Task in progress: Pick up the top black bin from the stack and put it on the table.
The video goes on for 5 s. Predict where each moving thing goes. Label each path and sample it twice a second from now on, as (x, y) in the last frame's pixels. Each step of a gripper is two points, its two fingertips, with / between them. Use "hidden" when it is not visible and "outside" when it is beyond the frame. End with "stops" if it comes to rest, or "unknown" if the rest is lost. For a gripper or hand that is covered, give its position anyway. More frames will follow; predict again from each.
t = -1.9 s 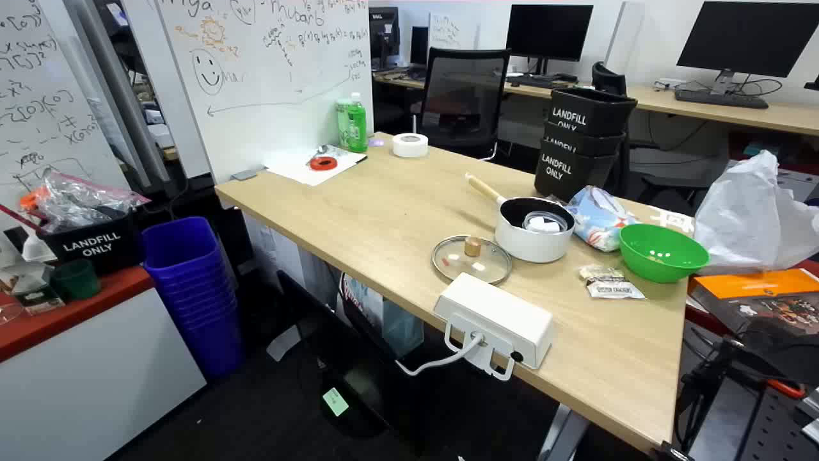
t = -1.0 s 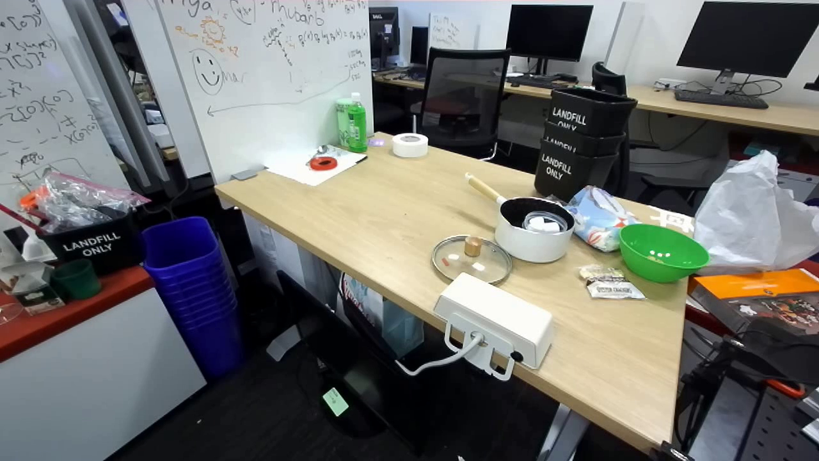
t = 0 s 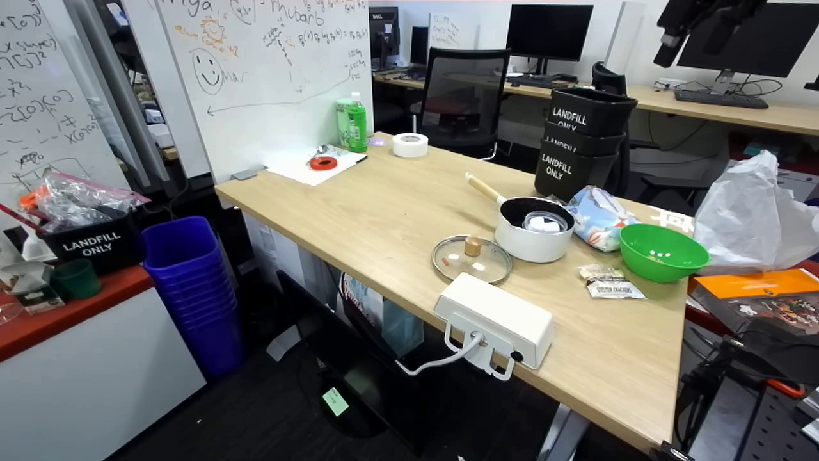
black two-finger gripper: (662, 64)/(712, 53) (653, 60)/(706, 51) (644, 57)/(699, 49) (620, 56)/(673, 51) (593, 56)/(644, 53) (582, 61)/(631, 58) (577, 66)/(624, 64) (572, 73)/(616, 70) (567, 89)/(610, 87) (557, 103)/(602, 101) (550, 101)/(596, 99)

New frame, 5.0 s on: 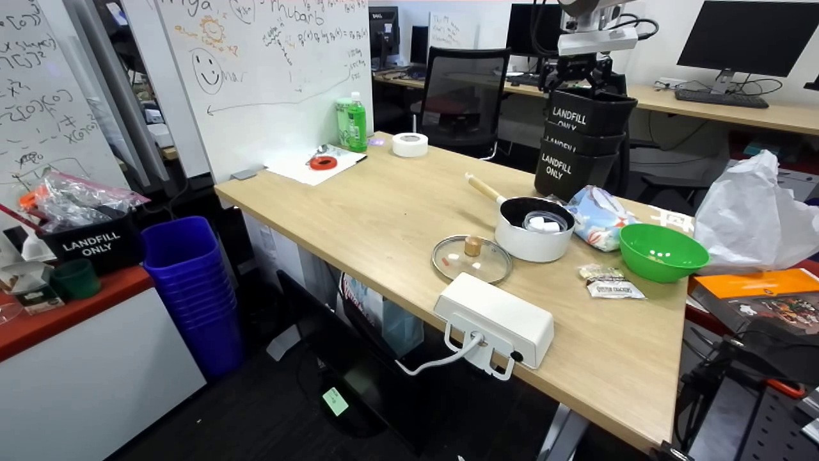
black landfill bin: (586, 128) (586, 128) (590, 128) (599, 127) (598, 122) (601, 106) (601, 91) (597, 68) (565, 70) (546, 93) (592, 119)
black two-finger gripper: (550, 101)/(596, 99) (556, 99)/(593, 97) (568, 101)/(577, 99) (576, 100)/(582, 98) (575, 94)/(581, 92) (578, 75)/(585, 74) (577, 60)/(584, 59) (574, 36)/(580, 35) (544, 35)/(550, 33) (522, 55)/(529, 54) (557, 82)/(563, 81)

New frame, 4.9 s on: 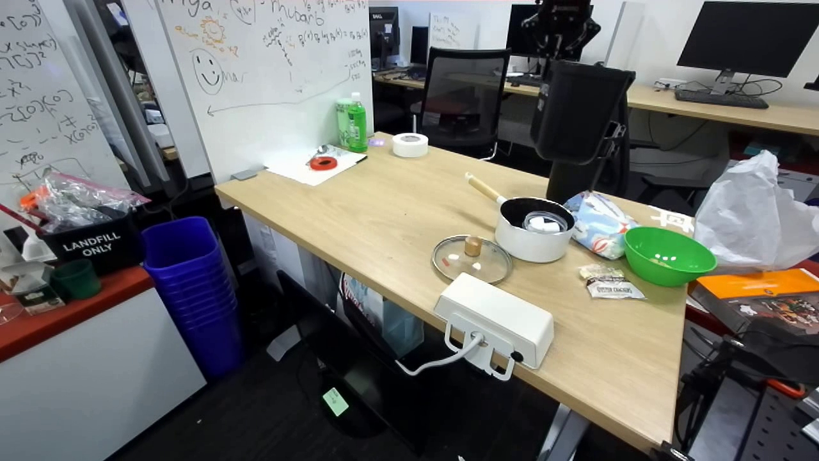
black landfill bin: (580, 111) (625, 140) (634, 174) (641, 208) (648, 242) (649, 244) (649, 272) (634, 283) (629, 294) (642, 313) (648, 320)
black two-finger gripper: (546, 74)/(553, 73) (585, 104)/(592, 102) (591, 139)/(599, 136) (595, 174)/(603, 170) (599, 209)/(607, 205) (600, 213)/(608, 209) (601, 248)/(608, 243) (595, 263)/(602, 258) (593, 275)/(601, 270) (585, 289)/(613, 275) (569, 286)/(617, 266)

